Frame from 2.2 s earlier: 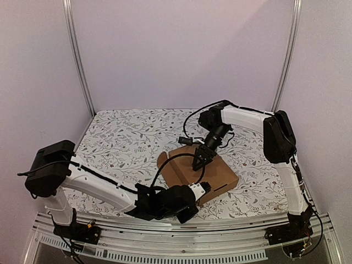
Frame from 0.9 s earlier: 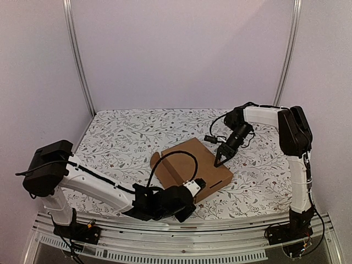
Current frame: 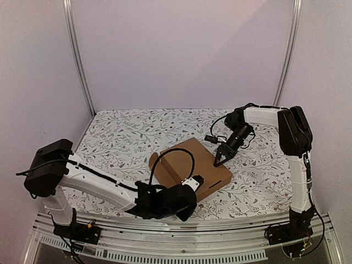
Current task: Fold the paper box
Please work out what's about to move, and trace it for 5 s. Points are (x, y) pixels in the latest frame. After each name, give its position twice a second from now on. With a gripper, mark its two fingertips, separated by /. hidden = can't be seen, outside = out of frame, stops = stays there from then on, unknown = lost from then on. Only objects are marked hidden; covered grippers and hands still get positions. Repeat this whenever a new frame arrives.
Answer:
robot's left gripper: (192, 201)/(192, 201) (185, 204)/(186, 205) (190, 207)/(190, 207) (192, 208)/(192, 208) (194, 208)/(194, 208) (192, 207)/(192, 207) (193, 207)/(193, 207) (197, 207)/(197, 207) (203, 206)/(203, 206) (204, 201)/(207, 203) (201, 193)/(207, 199)

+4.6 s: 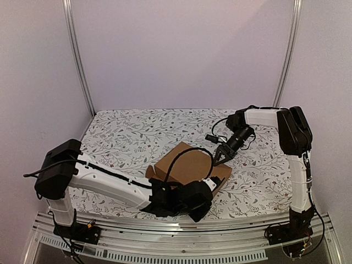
robot's left gripper: (204, 201)/(207, 203) (199, 190)/(206, 197) (136, 176)/(151, 184) (136, 170)/(148, 175) (147, 171)/(153, 175) (151, 172)/(154, 174) (152, 173)/(152, 173) (152, 173)/(152, 173) (151, 174)/(151, 174) (149, 177)/(149, 177) (150, 177)/(150, 177)
robot's right gripper: (214, 166)/(217, 166) (216, 167)/(219, 167) (217, 157)/(220, 156) (216, 156)/(220, 155) (214, 158)/(217, 157) (212, 163)/(215, 161) (212, 166)/(215, 164) (205, 148)/(208, 144) (187, 166)/(190, 162) stops

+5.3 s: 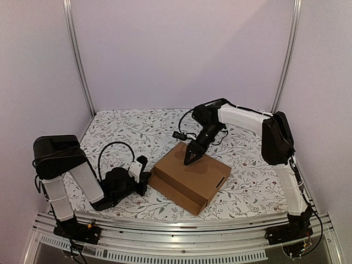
brown cardboard box: (190, 177) (193, 176) (193, 175) (193, 175) (193, 175) (193, 175) (194, 175) (197, 174) (197, 173) (197, 172) (192, 175)
robot's left gripper: (152, 174)/(152, 174) (155, 171)/(155, 171) (156, 170)/(156, 171) (152, 160)/(157, 164) (143, 188)/(151, 189) (155, 193)/(166, 188) (167, 190)/(178, 186) (172, 187)/(183, 185) (178, 184)/(190, 183) (175, 181)/(192, 181) (158, 185)/(178, 186)
robot's right gripper: (186, 165)/(189, 162) (188, 164)/(191, 161) (188, 164)/(191, 161) (188, 163)/(192, 159) (208, 139)/(213, 137) (211, 151)/(216, 150) (210, 156)/(214, 157) (212, 159)/(215, 159) (209, 162)/(213, 162) stops

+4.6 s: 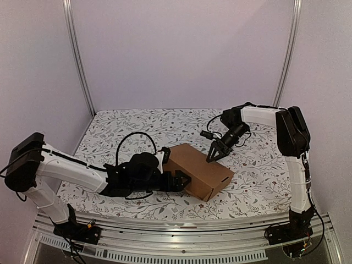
brown cardboard box: (196, 172) (191, 176) (190, 177) (190, 177) (191, 177) (194, 175) (198, 173) (202, 169) (201, 169) (201, 168) (207, 164)
robot's left gripper: (172, 180)/(191, 180) (154, 185)/(175, 186) (123, 194)/(133, 194) (153, 204)/(153, 204) (166, 198)/(166, 198) (171, 195)/(171, 195) (175, 192)/(175, 192) (178, 185)/(178, 185) (179, 187)/(179, 187) (183, 183)/(183, 183) (189, 179)/(189, 179)
robot's right gripper: (208, 162)/(211, 162) (208, 162)/(212, 162) (209, 163)/(212, 163) (209, 163)/(212, 163) (209, 163)/(212, 163) (214, 156)/(218, 155) (203, 160)/(205, 157) stops

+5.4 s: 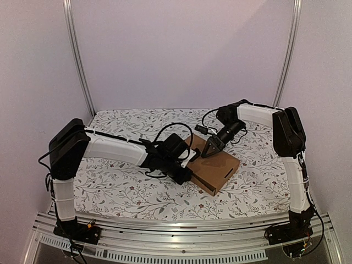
brown cardboard box: (207, 164) (208, 164) (208, 164) (207, 166) (206, 167) (205, 168) (204, 168) (203, 168) (197, 172) (196, 170) (194, 171)
robot's left gripper: (190, 178)/(190, 178) (195, 178)/(195, 178) (208, 194)/(208, 194) (211, 191)/(211, 191) (211, 194)/(211, 194) (170, 202)/(170, 202) (169, 182)/(169, 182) (171, 177)/(171, 177) (155, 180)/(155, 180) (165, 169)/(165, 169) (156, 161)/(156, 161)
robot's right gripper: (203, 158)/(205, 158) (230, 135)/(232, 136) (236, 144)/(240, 145) (223, 154)/(228, 154) (220, 154)/(225, 154) (218, 139)/(224, 137) (202, 152)/(207, 150) (204, 152)/(209, 149) (202, 154)/(207, 152) stops

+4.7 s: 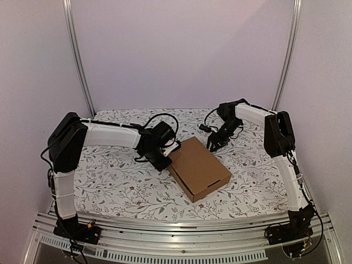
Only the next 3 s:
brown cardboard box: (196, 169) (192, 172) (189, 173) (186, 173) (179, 174) (182, 175) (185, 175)
robot's left gripper: (165, 166)/(165, 166) (149, 156)/(149, 156) (152, 164)/(152, 164) (155, 159)/(155, 159) (157, 155)/(157, 155) (147, 153)/(147, 153) (164, 175)/(164, 175)
robot's right gripper: (206, 154)/(211, 152) (204, 154)/(208, 152) (200, 151)/(205, 149) (200, 154)/(204, 152) (201, 159)/(205, 156) (209, 158)/(213, 155) (211, 181)/(214, 178)

